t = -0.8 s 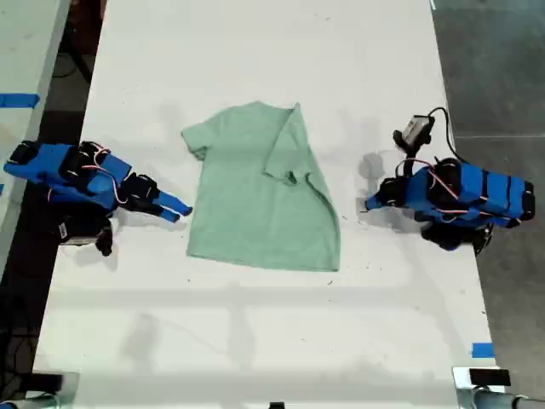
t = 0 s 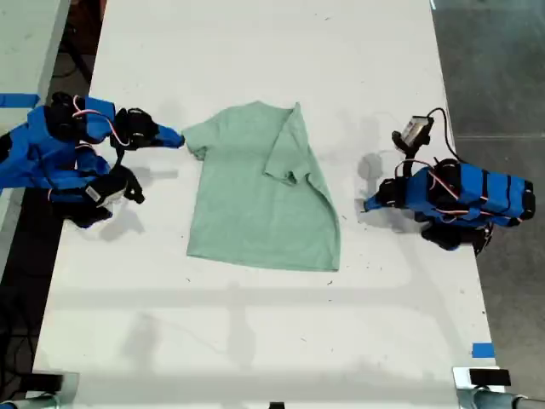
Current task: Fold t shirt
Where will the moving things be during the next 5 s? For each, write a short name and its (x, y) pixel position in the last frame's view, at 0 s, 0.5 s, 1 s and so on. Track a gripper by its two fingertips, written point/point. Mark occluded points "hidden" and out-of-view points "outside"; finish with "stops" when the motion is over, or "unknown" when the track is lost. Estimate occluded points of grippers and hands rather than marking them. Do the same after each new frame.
robot's left gripper: (188, 139)/(189, 139) (193, 106)/(201, 106) (193, 122)/(199, 121) (190, 122)/(201, 122) (190, 135)/(199, 136) (198, 116)/(199, 116) (247, 141)/(247, 141) (260, 151)/(271, 151) (189, 96)/(189, 96) (194, 164)/(194, 164) (194, 166)/(194, 166)

